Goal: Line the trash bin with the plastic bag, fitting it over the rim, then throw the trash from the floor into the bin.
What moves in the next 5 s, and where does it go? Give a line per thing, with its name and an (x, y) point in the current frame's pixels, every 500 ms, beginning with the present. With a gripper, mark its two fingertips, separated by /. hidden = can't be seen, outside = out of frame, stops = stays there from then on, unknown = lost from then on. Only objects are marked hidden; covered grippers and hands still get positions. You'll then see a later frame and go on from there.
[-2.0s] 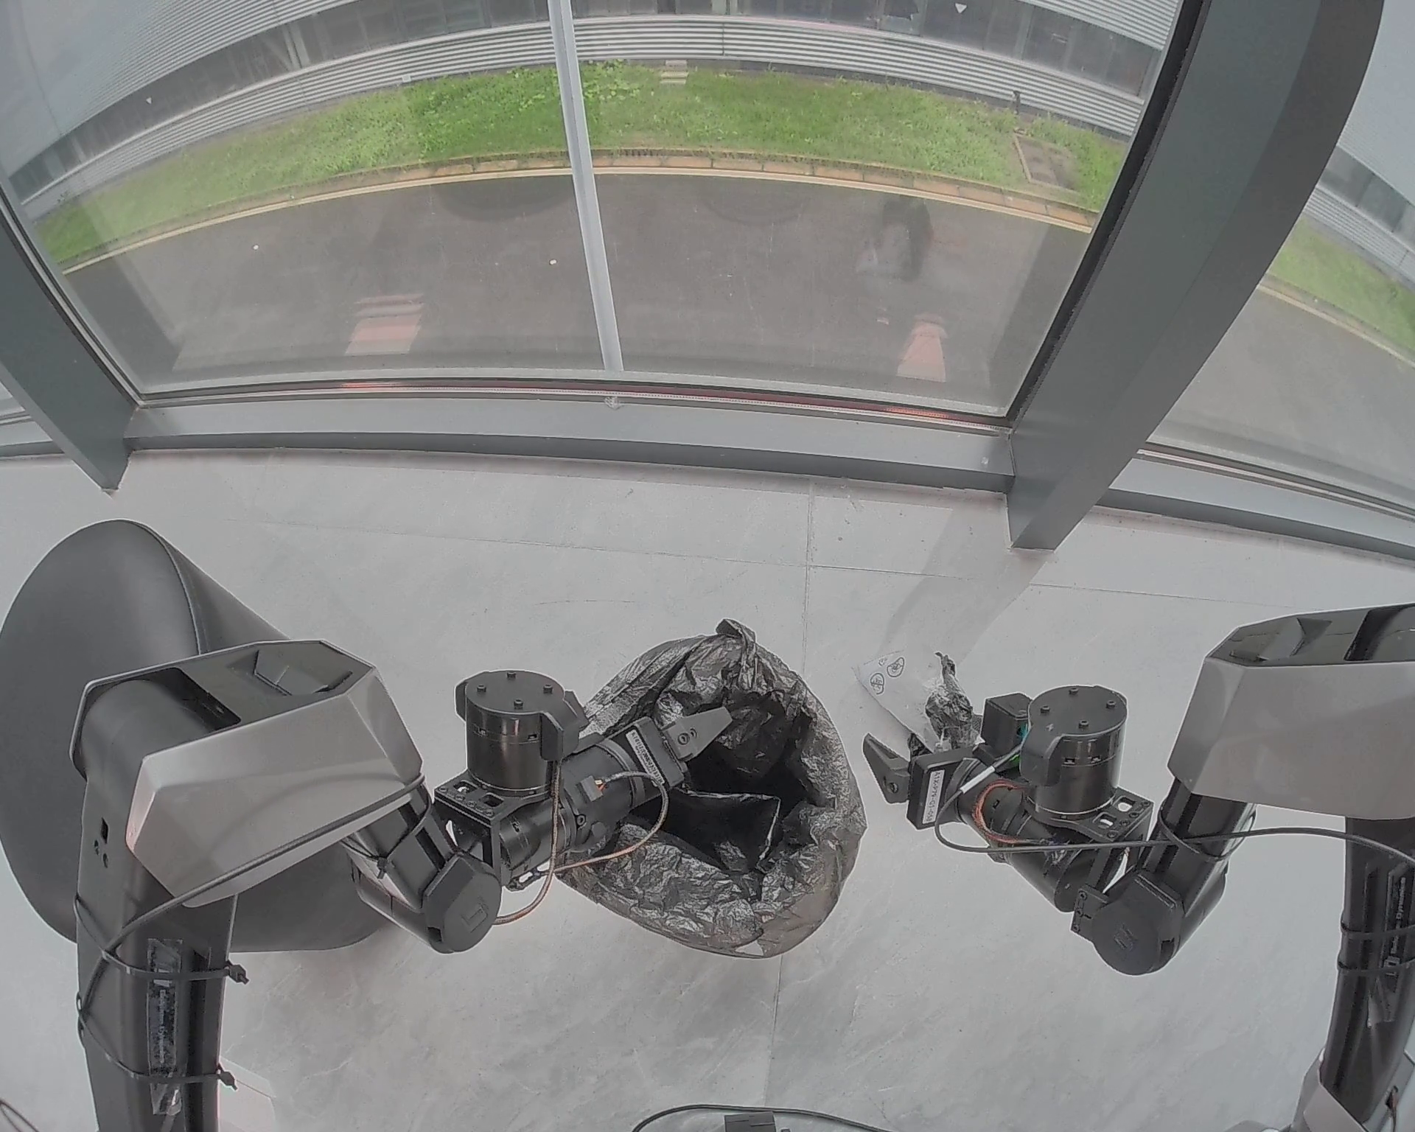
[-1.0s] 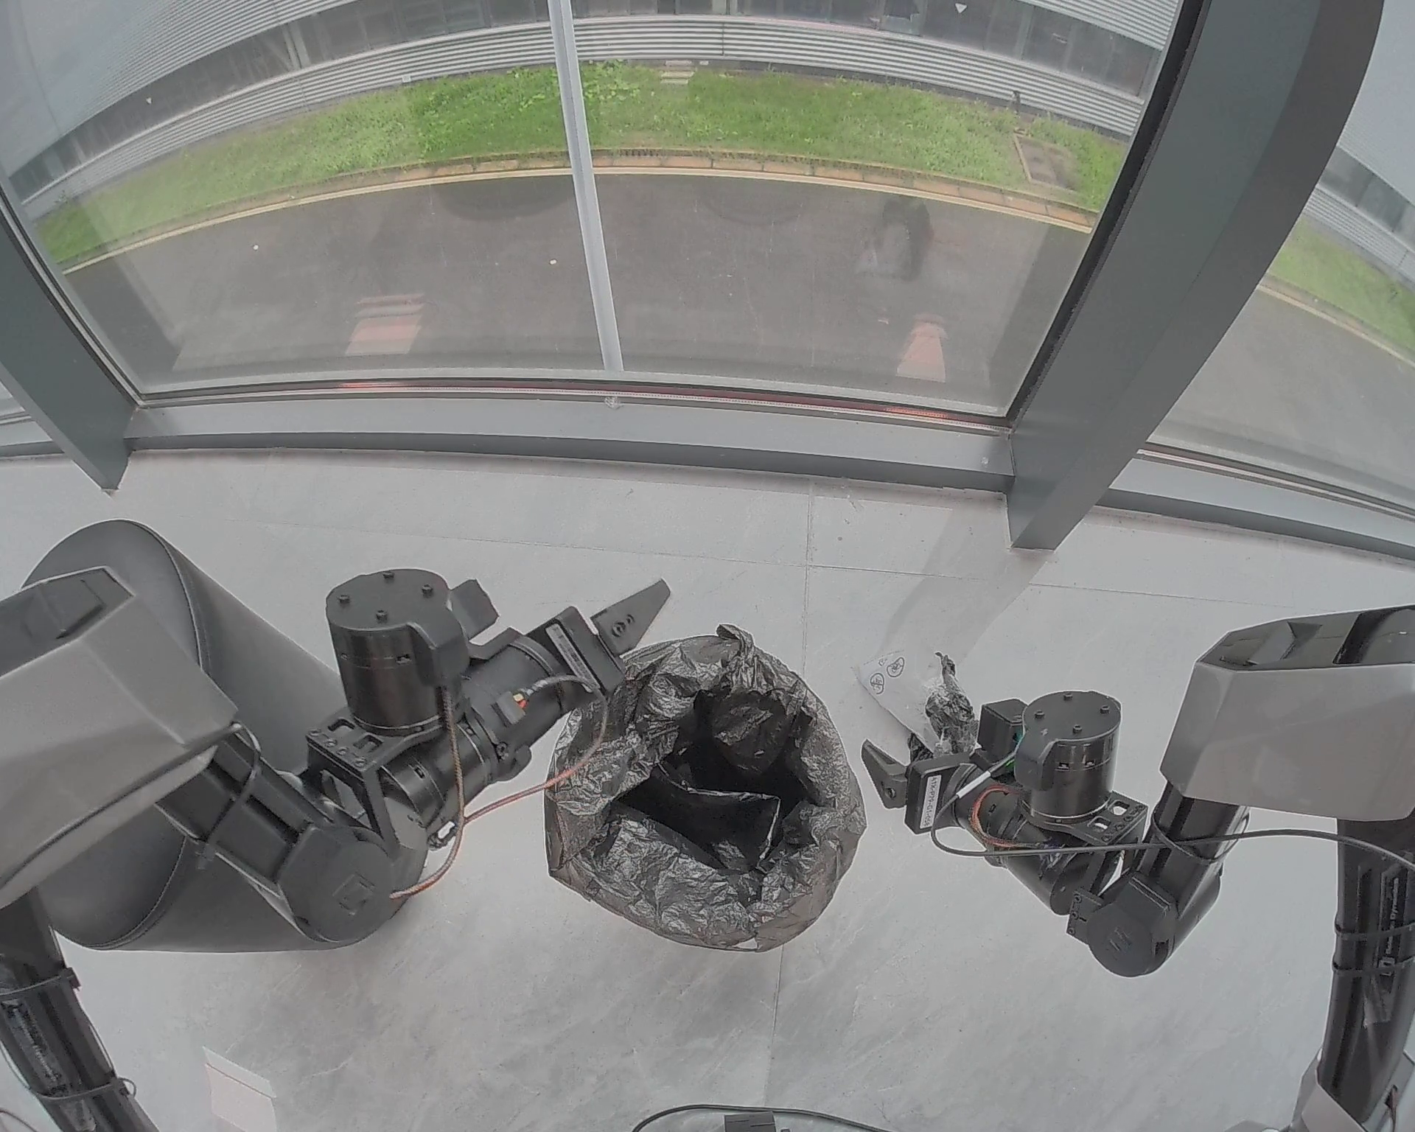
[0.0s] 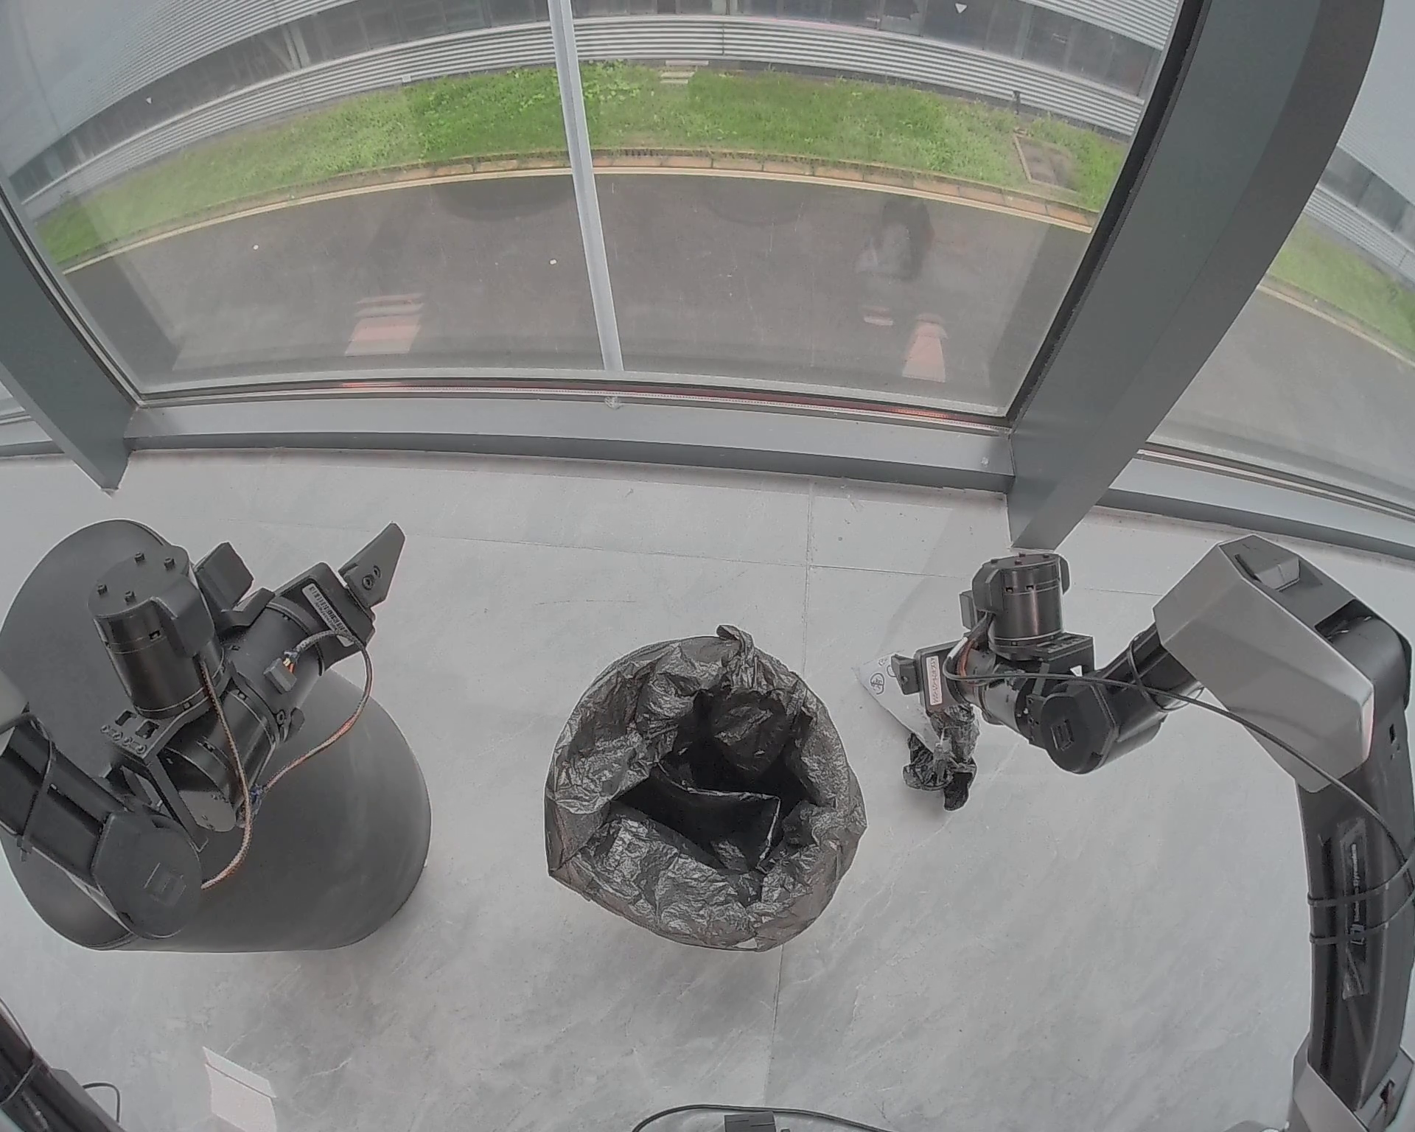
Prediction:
crumpled white and black plastic trash: (929, 727) (929, 727) (929, 729) (927, 731) (925, 721) (931, 658) (931, 559) (816, 570) (703, 705) (681, 770) (687, 786)
robot's left gripper: (313, 597)/(403, 547) (312, 604)/(401, 554) (319, 616)/(408, 569) (322, 623)/(412, 576) (323, 624)/(412, 577) (322, 624)/(412, 577) (322, 626)/(412, 579) (322, 626)/(412, 580) (320, 626)/(410, 579) (308, 608)/(400, 560) (156, 652)/(273, 641)
robot's right gripper: (900, 666)/(989, 646) (864, 651)/(949, 629) (864, 690)/(945, 668) (881, 707)/(955, 686) (918, 697)/(924, 695) (924, 631)/(931, 630) (929, 503)/(936, 502) (815, 519)/(825, 517) (690, 634)/(701, 629) (670, 724)/(680, 719) (682, 747)/(692, 743)

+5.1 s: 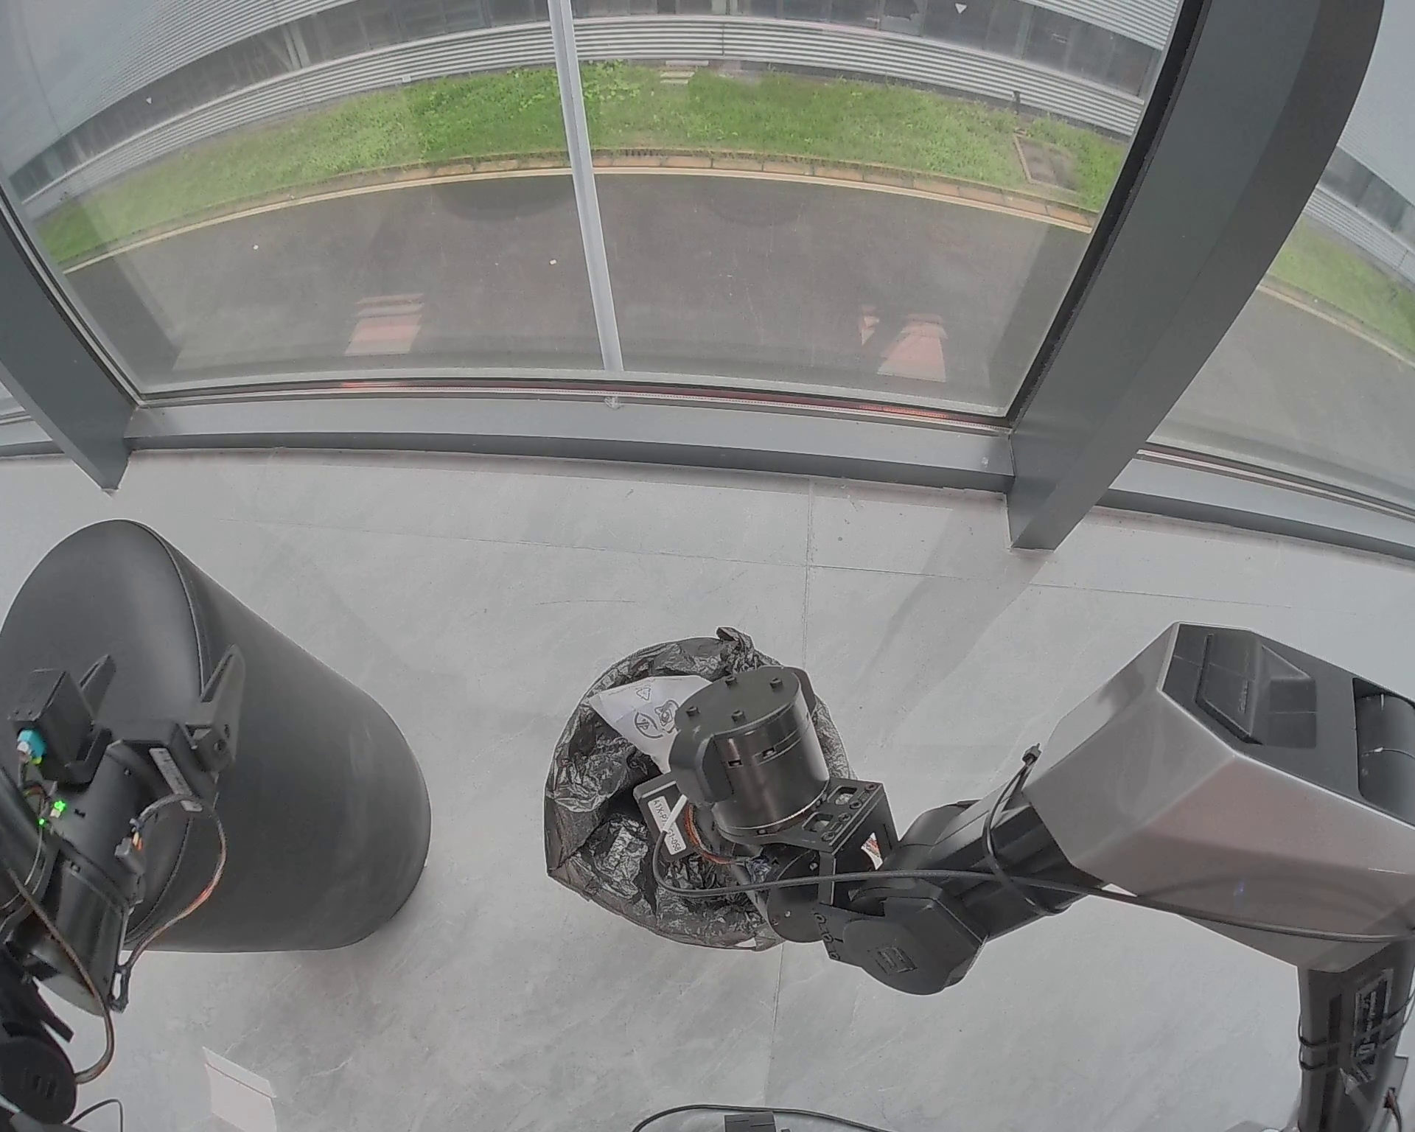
robot's left gripper: (124, 670)/(243, 666) (26, 765)/(138, 772) outside/(37, 824) outside/(22, 891) (18, 951)/(112, 966) (65, 967)/(164, 1002) (65, 967)/(162, 1000) (69, 964)/(170, 1015) stops
robot's right gripper: (688, 747)/(697, 743) (689, 753)/(733, 734) (637, 763)/(755, 716) (630, 820)/(737, 766) (657, 803)/(759, 759) (661, 744)/(774, 705) (736, 623)/(865, 593) (992, 468)/(1121, 468) (1381, 499)/outside outside (1390, 894)/outside

